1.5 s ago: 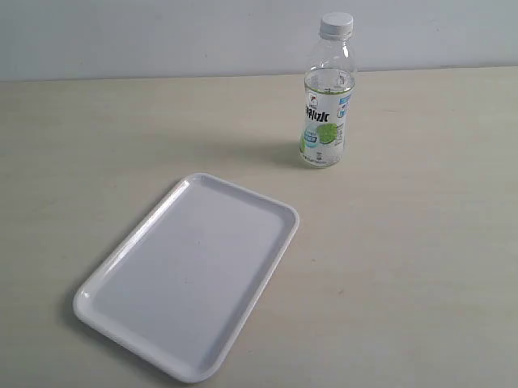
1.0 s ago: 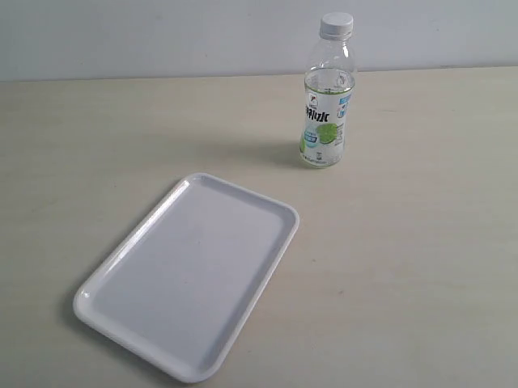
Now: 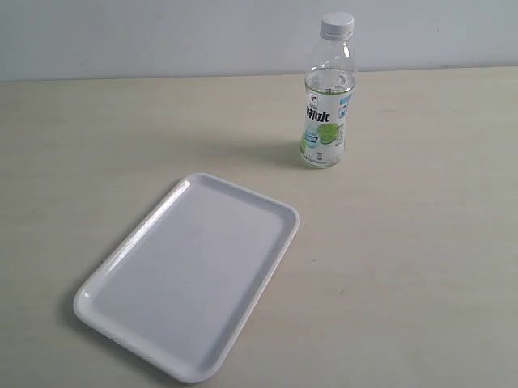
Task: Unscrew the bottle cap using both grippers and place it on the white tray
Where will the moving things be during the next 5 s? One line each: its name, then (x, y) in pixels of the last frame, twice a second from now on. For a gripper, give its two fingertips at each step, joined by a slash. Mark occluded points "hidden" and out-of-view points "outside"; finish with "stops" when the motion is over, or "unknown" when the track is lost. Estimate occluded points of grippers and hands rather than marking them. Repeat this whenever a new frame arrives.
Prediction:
clear plastic bottle with lime label: (328, 100) (328, 100) (328, 100) (328, 100) (328, 100) (328, 100) (328, 100) (328, 100) (328, 99) (326, 93) (320, 93)
white bottle cap: (337, 25) (337, 25) (337, 25) (337, 25) (337, 25) (337, 25) (337, 25) (337, 25) (337, 23) (335, 17) (324, 16)
robot's right gripper: outside outside (444, 134)/(471, 128) (373, 154)/(421, 136) (357, 156)/(401, 132) (322, 174)/(363, 140) (311, 153)/(351, 123) (302, 148)/(339, 120) (297, 149)/(325, 129) (290, 141)/(317, 117) (289, 148)/(313, 122)

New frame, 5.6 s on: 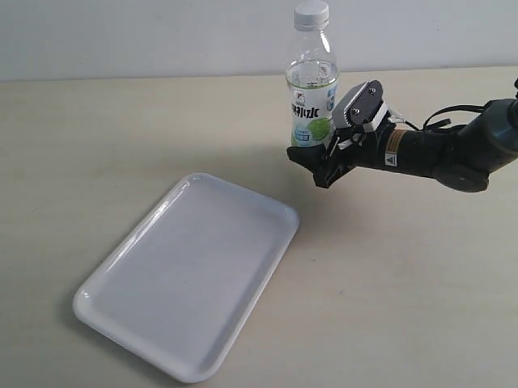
white bottle cap: (312, 15) (311, 16) (310, 18) (307, 24) (304, 31) (301, 37) (300, 38) stops
robot's left gripper: outside outside outside (116, 3)/(116, 3) (257, 20)/(258, 20) (269, 15)/(283, 32) outside/(322, 33) (312, 4)/(319, 45) (295, 1)/(303, 42) (292, 26)/(299, 64) (292, 24)/(299, 63)
robot's right gripper: (288, 151)/(312, 124) (289, 152)/(313, 125) (290, 153)/(314, 126) (293, 158)/(316, 129) stops

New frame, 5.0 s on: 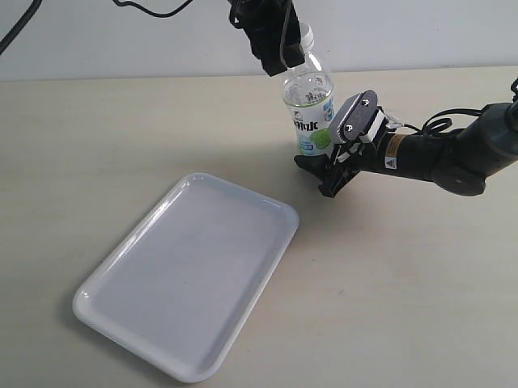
robot's left gripper: (292, 24)/(299, 63) (294, 20)/(300, 60) (292, 17)/(298, 63) (290, 20)/(296, 65) (292, 12)/(297, 55) (293, 12)/(298, 55) (292, 28)/(296, 69) (293, 34)/(297, 68) (293, 34)/(299, 66) (286, 41)/(308, 61) (279, 35)/(311, 68)

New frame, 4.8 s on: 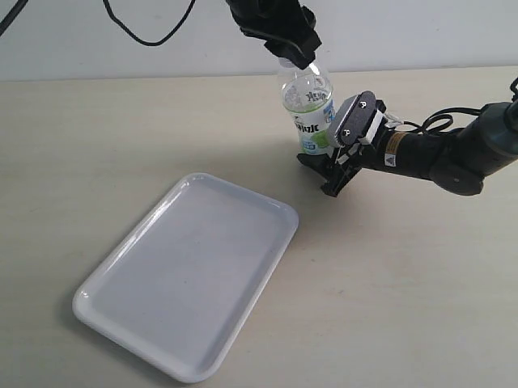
robot's left gripper: (283, 39)/(311, 63) (284, 41)/(296, 69) (289, 25)/(295, 63) (292, 7)/(301, 50) (292, 7)/(301, 51) (294, 15)/(303, 57) (297, 26)/(305, 68) (298, 31)/(306, 62) (283, 41)/(316, 46) (282, 31)/(330, 33) outside/(317, 5)

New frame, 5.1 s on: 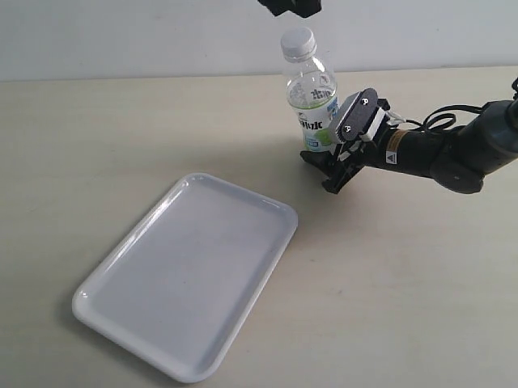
white bottle cap: (299, 43) (299, 43) (299, 43) (299, 43) (302, 41) (303, 40) (301, 40) (301, 40) (302, 39) (303, 25) (287, 31)
robot's left gripper: outside/(313, 10) outside/(290, 42) (300, 4)/(292, 55) (300, 3)/(294, 54) (300, 20)/(296, 55) (311, 27)/(316, 59) (291, 35)/(314, 53) (288, 40)/(317, 51) (291, 34)/(319, 47) (292, 16)/(320, 30) outside

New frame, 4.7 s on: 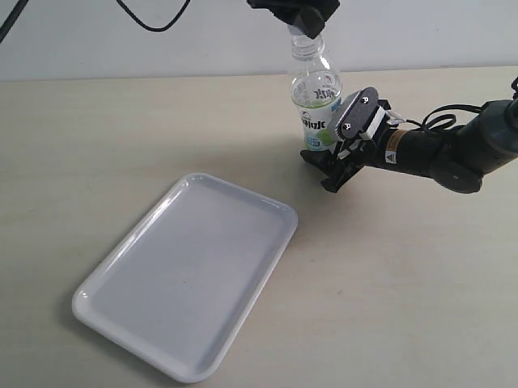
clear plastic bottle with lime label: (317, 98) (321, 95) (324, 91) (325, 91) (325, 91) (325, 91) (325, 91) (325, 91) (327, 89) (330, 87) (325, 89)
white bottle cap: (303, 23) (279, 34) (254, 46) (225, 110) (200, 182) (201, 224) (207, 250) (205, 258) (203, 262) stops
robot's left gripper: (293, 13)/(319, 29) outside (237, 15)/(257, 43) (223, 96)/(244, 123) (188, 181)/(206, 209) (196, 218)/(209, 248) (205, 239)/(213, 272) (203, 248)/(211, 280) (198, 242)/(213, 293) (209, 229)/(209, 229) (210, 226)/(210, 226)
robot's right gripper: (305, 155)/(327, 123) (306, 153)/(331, 123) (306, 151)/(332, 124) (306, 151)/(332, 124) (307, 151)/(332, 123) (307, 151)/(332, 123) (307, 151)/(333, 123) (307, 151)/(333, 123) (307, 151)/(333, 123) (302, 147)/(330, 125) (294, 152)/(320, 127)

